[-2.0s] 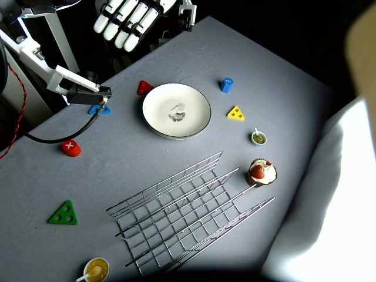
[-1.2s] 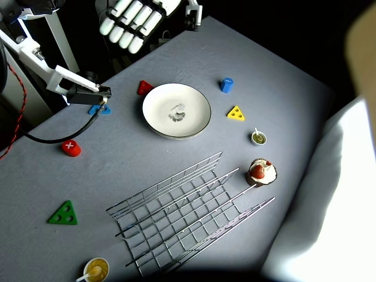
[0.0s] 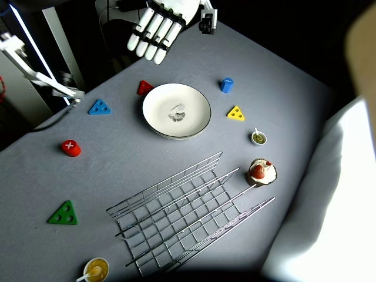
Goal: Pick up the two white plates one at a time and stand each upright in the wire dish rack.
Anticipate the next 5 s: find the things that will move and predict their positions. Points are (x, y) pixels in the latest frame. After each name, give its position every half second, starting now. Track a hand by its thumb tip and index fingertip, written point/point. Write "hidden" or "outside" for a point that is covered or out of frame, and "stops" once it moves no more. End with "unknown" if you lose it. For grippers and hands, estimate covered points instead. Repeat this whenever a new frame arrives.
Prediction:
white plate with central motif: (177, 110) (177, 110) (177, 110) (177, 110) (177, 110) (178, 110) (173, 116) (167, 123) stops
left robot hand: outside (109, 63)/(164, 54) (116, 81)/(171, 71) (120, 101)/(174, 88) (122, 106)/(175, 91) (126, 117)/(179, 98) (129, 127)/(180, 102) (132, 138)/(179, 105) (137, 143)/(180, 113) (143, 150)/(177, 123) (149, 146)/(172, 124)
right robot hand: (124, 0)/(130, 48) (135, 13)/(146, 62) (145, 27)/(158, 75) (152, 37)/(165, 86) (159, 46)/(174, 93) (161, 51)/(176, 96) (153, 58)/(168, 101) (143, 65)/(159, 106) (140, 66)/(157, 107) stops

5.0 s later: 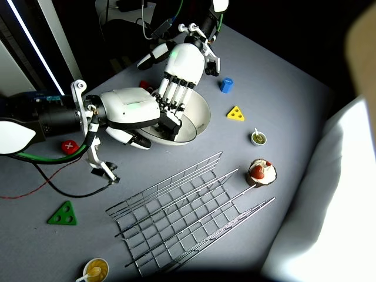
white plate with central motif: (164, 123) (174, 117) (182, 107) (198, 107) (207, 155) (216, 182) (210, 181) (204, 179) (204, 188) (203, 193) (200, 199)
left robot hand: (149, 146)/(172, 124) (154, 122)/(178, 110) (165, 102)/(190, 90) (183, 93)/(213, 81) (199, 133)/(234, 121) (208, 158)/(239, 158) (205, 157)/(238, 160) (203, 156)/(236, 162) (199, 162)/(234, 177) (197, 168)/(230, 187) (196, 176)/(226, 195)
right robot hand: (139, 67)/(155, 107) (156, 61)/(181, 105) (180, 44)/(215, 88) (190, 28)/(226, 73) (186, 29)/(221, 66) (179, 28)/(214, 69) (178, 29)/(211, 69) (176, 29)/(209, 69) (175, 29)/(207, 70) (174, 31)/(205, 70) (173, 31)/(203, 70)

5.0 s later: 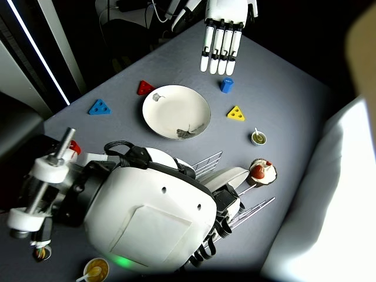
white plate with central motif: (200, 199) (197, 206) (198, 211) stops
white plate with rim motifs: (177, 112) (177, 112) (177, 112) (177, 112) (177, 112) (176, 112) (176, 112) (178, 107) (179, 102) hidden (179, 102)
left robot hand: (196, 176)/(226, 195) (193, 182)/(223, 202) (201, 175)/(236, 199) (206, 151)/(245, 195) (207, 141)/(248, 194) (208, 132)/(252, 194) (209, 122)/(255, 193) (206, 125)/(260, 193) (204, 127)/(266, 193) (209, 97)/(286, 110) (162, 97)/(213, 56)
right robot hand: (173, 31)/(203, 70) (161, 33)/(184, 75) (156, 33)/(177, 77) (147, 36)/(165, 82) (148, 41)/(167, 86) (150, 46)/(169, 89) (152, 51)/(171, 93) (151, 52)/(171, 94) stops

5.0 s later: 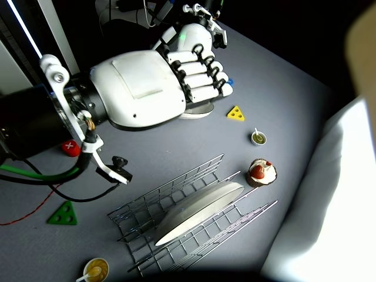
white plate with rim motifs: (179, 102) (179, 102) (179, 102) (179, 102) (180, 102) (182, 104) (185, 105) (190, 106) (200, 106) (210, 107) (215, 112)
left robot hand: (162, 97)/(213, 56) (149, 114)/(201, 77) (142, 125)/(192, 95) (150, 116)/(190, 100) (152, 114)/(181, 100) (159, 108)/(186, 95) (166, 102)/(190, 89) (174, 97)/(197, 85) (187, 95)/(211, 85) (197, 95)/(223, 86) (203, 98)/(230, 90)
right robot hand: (152, 54)/(172, 95) (152, 54)/(172, 95) (152, 54)/(172, 95) (151, 54)/(172, 95) (152, 53)/(174, 95) (158, 49)/(181, 93) (164, 45)/(188, 91) (171, 41)/(196, 87) (180, 35)/(211, 78) (186, 32)/(221, 72) (173, 31)/(204, 73)

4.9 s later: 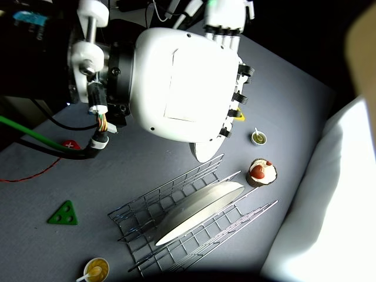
white plate with rim motifs: (215, 110) (214, 116) (209, 132) (204, 140) (194, 155) (186, 162) (181, 168) (176, 178) (176, 179) (176, 183) (176, 186)
left robot hand: (203, 97)/(230, 89) (203, 100)/(231, 95) (198, 115)/(226, 113) (192, 122)/(222, 122) (184, 136)/(213, 141) (176, 142)/(205, 151) (170, 147)/(198, 159) (159, 150)/(192, 170) (158, 151)/(190, 172) (157, 155)/(188, 177) (156, 160)/(186, 182)
right robot hand: (173, 31)/(204, 73) (175, 30)/(206, 70) (169, 24)/(197, 66) (167, 22)/(194, 64) (168, 21)/(195, 63) (162, 19)/(190, 63) (157, 19)/(184, 63) (147, 19)/(173, 65) (152, 18)/(180, 65) (154, 17)/(182, 63) (156, 17)/(185, 61)

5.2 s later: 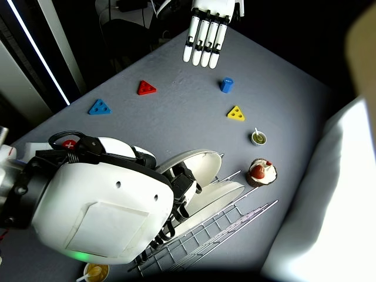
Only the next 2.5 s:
left robot hand: (156, 162)/(186, 184) (169, 140)/(209, 178) (183, 118)/(232, 171) (204, 81)/(276, 147) (235, 23)/(354, 97) (179, 19)/(264, 0)

